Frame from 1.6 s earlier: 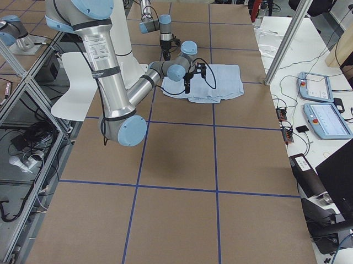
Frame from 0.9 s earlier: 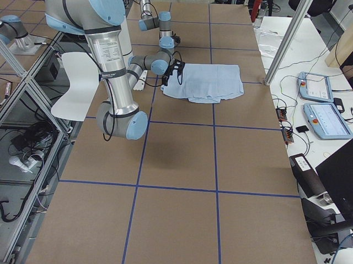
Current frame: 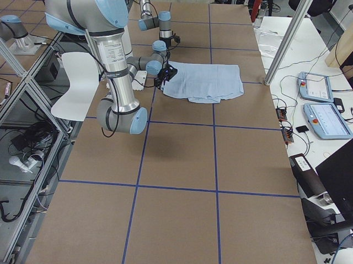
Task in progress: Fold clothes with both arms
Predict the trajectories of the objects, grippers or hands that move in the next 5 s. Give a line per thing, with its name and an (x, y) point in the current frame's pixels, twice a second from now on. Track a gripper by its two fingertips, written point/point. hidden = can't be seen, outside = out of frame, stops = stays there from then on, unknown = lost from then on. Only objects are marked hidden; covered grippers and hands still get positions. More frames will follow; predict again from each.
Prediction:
light blue shirt: (202, 82) (202, 82) (202, 82) (202, 82) (202, 82) (202, 82) (202, 82) (202, 82) (200, 81) (196, 80) (189, 79)
robot's left gripper: (167, 64)/(167, 65) (167, 65)/(167, 65) (167, 65)/(167, 65) (167, 64)/(167, 65) (167, 64)/(167, 65) (167, 65)/(167, 65) (166, 65)/(167, 65) (166, 65)/(166, 65) (166, 63)/(166, 63) (164, 58)/(164, 58) (151, 48)/(152, 48)
robot's right gripper: (167, 82)/(160, 89) (168, 83)/(160, 90) (167, 84)/(160, 91) (166, 85)/(160, 90) (165, 87)/(160, 91) (165, 87)/(160, 91) (164, 88)/(162, 90) (163, 88)/(163, 88) (163, 86)/(163, 86) (159, 78)/(159, 78) (149, 64)/(149, 64)

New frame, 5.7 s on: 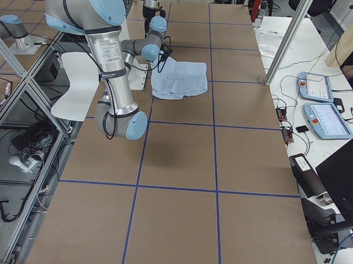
light blue shirt: (177, 77) (180, 77) (182, 77) (184, 76) (186, 77) stops
robot's left gripper: (147, 39)/(147, 39) (164, 41)/(164, 41) (177, 47)/(177, 47) (188, 51)/(188, 51) (195, 57)/(195, 57) (198, 57)/(198, 57) (199, 58)/(199, 58) (200, 53)/(203, 56) (204, 47)/(208, 50) (213, 31)/(215, 36) (221, 8)/(220, 15)
robot's right gripper: (152, 62)/(152, 62) (170, 66)/(169, 66) (184, 69)/(183, 69) (189, 69)/(189, 69) (195, 74)/(194, 74) (201, 78)/(201, 78) (203, 77)/(202, 78) (206, 72)/(200, 79) (210, 72)/(205, 82) (226, 89)/(224, 99) (234, 120)/(239, 133)

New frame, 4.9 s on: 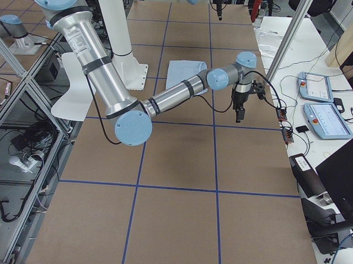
robot's left gripper: (220, 14)/(220, 20) outside/(216, 4) outside/(212, 2) outside/(207, 3) outside/(203, 1) outside outside/(199, 0) stops
robot's right gripper: (234, 111)/(238, 123) (223, 144)/(229, 160) (212, 160)/(216, 178) (206, 168)/(208, 187) (205, 169)/(208, 188) (205, 168)/(208, 187) (205, 168)/(207, 187) (204, 169)/(206, 188) (203, 169)/(204, 189) (200, 163)/(199, 183) (201, 163)/(200, 182)

